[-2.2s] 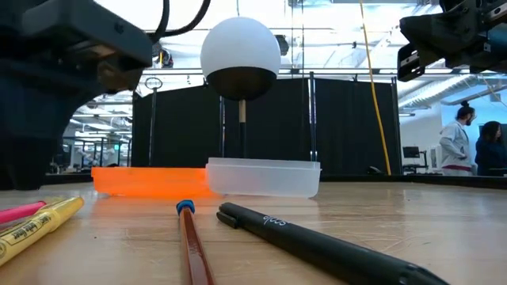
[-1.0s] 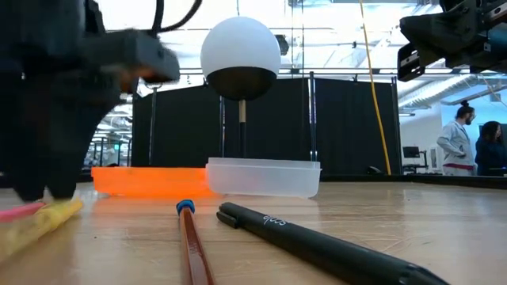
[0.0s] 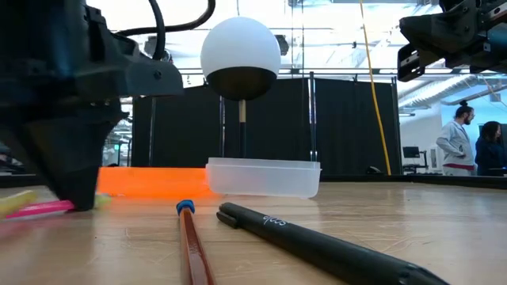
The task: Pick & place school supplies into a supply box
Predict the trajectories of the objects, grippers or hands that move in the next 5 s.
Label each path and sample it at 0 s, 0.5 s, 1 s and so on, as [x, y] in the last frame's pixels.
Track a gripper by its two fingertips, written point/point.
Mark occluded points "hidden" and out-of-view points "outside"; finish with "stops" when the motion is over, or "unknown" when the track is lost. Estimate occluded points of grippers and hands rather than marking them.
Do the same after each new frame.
pink pencil: [41, 209] [75, 137] [206, 57] [253, 127] [254, 158] [253, 161] [253, 157] hidden hidden hidden hidden
yellow highlighter: [13, 204] [36, 221] stops
robot's left gripper: [98, 210]/[103, 210] [150, 132]/[152, 132] [250, 60]/[251, 58] [268, 118]/[269, 117] [265, 149]/[268, 148] [263, 155]/[269, 153] [263, 150]/[275, 146] [254, 152]/[272, 146] [222, 117]/[228, 116] [170, 87]/[170, 86] [139, 73]/[139, 73]
robot's right gripper: [400, 30]/[400, 30] [400, 31]/[400, 31] [400, 27]/[400, 27] [400, 28]/[400, 28] [400, 28]/[400, 28] [400, 28]/[400, 28] [400, 28]/[400, 28] [400, 28]/[400, 28] [400, 38]/[400, 38] [399, 39]/[399, 39] [399, 47]/[399, 47]

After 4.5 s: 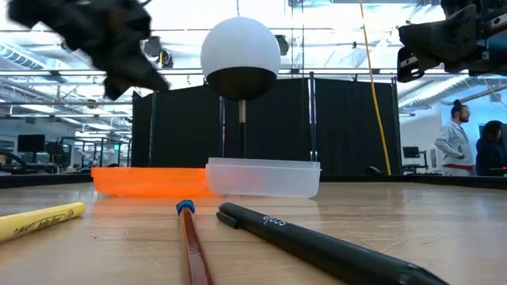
robot's left gripper: [170, 87]/[170, 86] [139, 73]/[139, 73] [114, 28]/[113, 28] [108, 56]/[107, 55] [107, 63]/[107, 63] [110, 56]/[105, 54] [110, 56]/[105, 53] [109, 61]/[105, 58] stops
robot's right gripper: [399, 39]/[399, 39] [399, 47]/[399, 47] [391, 32]/[391, 32] [391, 41]/[391, 41] [378, 77]/[378, 77] [364, 49]/[364, 49] outside [501, 66]/[501, 66] outside [488, 166]/outside outside

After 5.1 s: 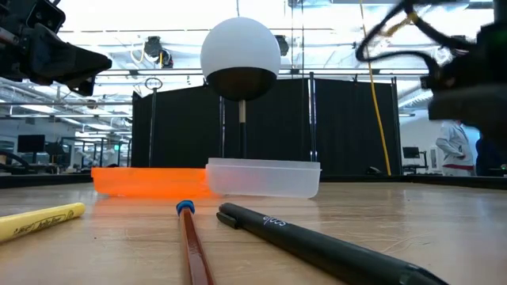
thin black pencil: hidden hidden hidden hidden hidden [505, 201] [494, 188] [452, 122] [287, 99] hidden hidden
robot's left gripper: [109, 61]/[105, 58] [109, 61]/[105, 58] [109, 62]/[105, 59] [108, 70]/[104, 67] [108, 69]/[104, 67] [108, 70]/[104, 68] [107, 75]/[103, 72] [107, 75]/[103, 72] [108, 75]/[103, 72] [107, 77]/[103, 75] [107, 79]/[102, 77]
robot's right gripper: outside outside [468, 169]/[488, 165] outside outside outside [503, 204]/outside [405, 124]/[409, 125] [269, 89]/[272, 92] [262, 157]/[264, 159] [255, 137]/[264, 144]

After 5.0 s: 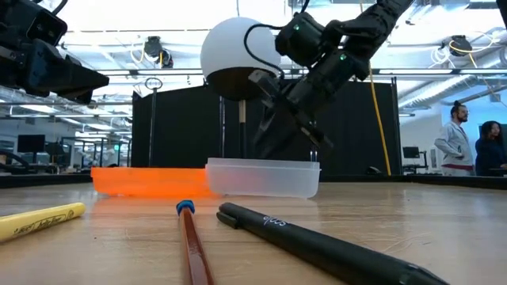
robot's left gripper: [107, 79]/[102, 77] [106, 80]/[102, 77] [104, 80]/[100, 76] [104, 78]/[100, 75] [106, 82]/[101, 80] [106, 95]/[102, 93] [104, 116]/[100, 113] [108, 139]/[106, 137] [143, 0]/outside [186, 85]/[180, 84] [180, 54]/[117, 56]
robot's right gripper: [255, 137]/[264, 144] [281, 56]/[284, 61] [352, 31]/[352, 31] [376, 71]/[376, 71] [391, 41]/[391, 41] [400, 30]/[400, 30] outside [410, 11]/[410, 11] outside [394, 11]/[394, 11] [395, 8]/[395, 8]

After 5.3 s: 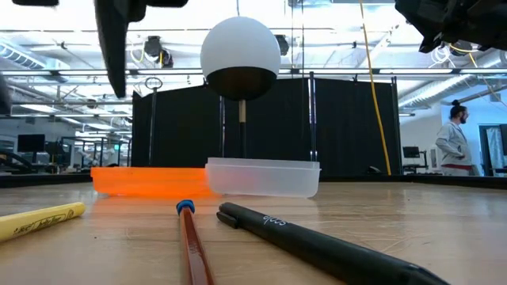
yellow highlighter: [36, 221] [36, 221] [36, 221] [34, 221] [19, 222] [11, 156] [125, 41] [190, 57] [227, 118] [242, 145] hidden
robot's left gripper: [120, 89]/[6, 107] [98, 97]/outside [75, 178]/outside [47, 254]/outside outside outside [167, 10]/[162, 9] [207, 54]/[208, 52] [234, 115]/[237, 114] [270, 148]/[273, 146] [243, 161]/[246, 160]

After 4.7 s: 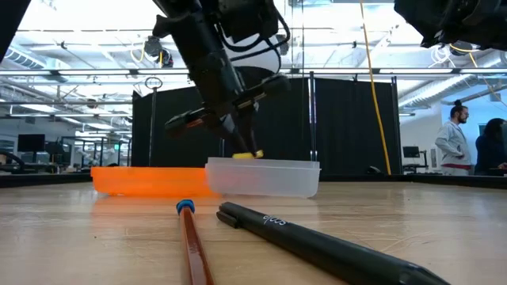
robot's left gripper: [252, 156]/[256, 154] [244, 160]/[246, 160] [265, 124]/[268, 123] outside [131, 6]/[131, 6] [139, 37]/[139, 37] [114, 36]/[114, 36] [120, 38]/[120, 37] [121, 0]/outside [124, 20]/[121, 18] [124, 30]/[122, 30]
robot's right gripper: [394, 9]/[394, 9] [394, 9]/[394, 9] [395, 8]/[395, 8] [396, 3]/[396, 3] [393, 14]/[393, 14] [395, 8]/[395, 8] [392, 22]/[392, 22] [386, 49]/[386, 49] [358, 13]/[358, 13] outside outside

